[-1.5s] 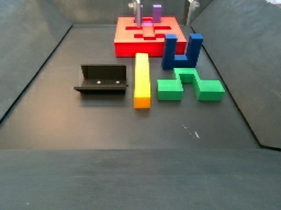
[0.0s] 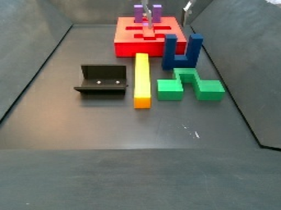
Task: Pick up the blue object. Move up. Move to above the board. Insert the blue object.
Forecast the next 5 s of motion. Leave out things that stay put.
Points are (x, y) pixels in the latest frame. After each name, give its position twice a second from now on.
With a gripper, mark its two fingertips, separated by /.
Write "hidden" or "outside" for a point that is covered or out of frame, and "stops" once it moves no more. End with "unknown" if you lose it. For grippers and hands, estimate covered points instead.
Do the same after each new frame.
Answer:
blue U-shaped block: (182, 52) (182, 52) (182, 52) (183, 52) (183, 52) (184, 51) (184, 50) (183, 50) (183, 50) (191, 12) hidden
gripper: (150, 26)/(181, 25) (151, 32)/(180, 31) (154, 39)/(183, 37) (156, 46)/(184, 44) (156, 47)/(184, 45) (163, 46)/(176, 45) (164, 45)/(176, 44) (163, 44)/(175, 44) (162, 42)/(175, 42) (167, 6)/(182, 5) outside

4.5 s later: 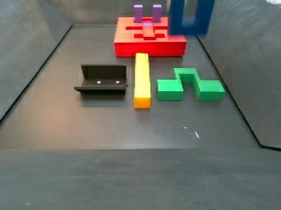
blue U-shaped block: (191, 12) hidden hidden hidden hidden (143, 5) (145, 14) (148, 17) (152, 16) (151, 20) (150, 22)
gripper: (167, 6)/(182, 5) outside outside outside outside outside (125, 6)/(137, 6) (129, 10)/(141, 9) (133, 10)/(145, 9) (133, 13)/(145, 12) (132, 14)/(143, 13)

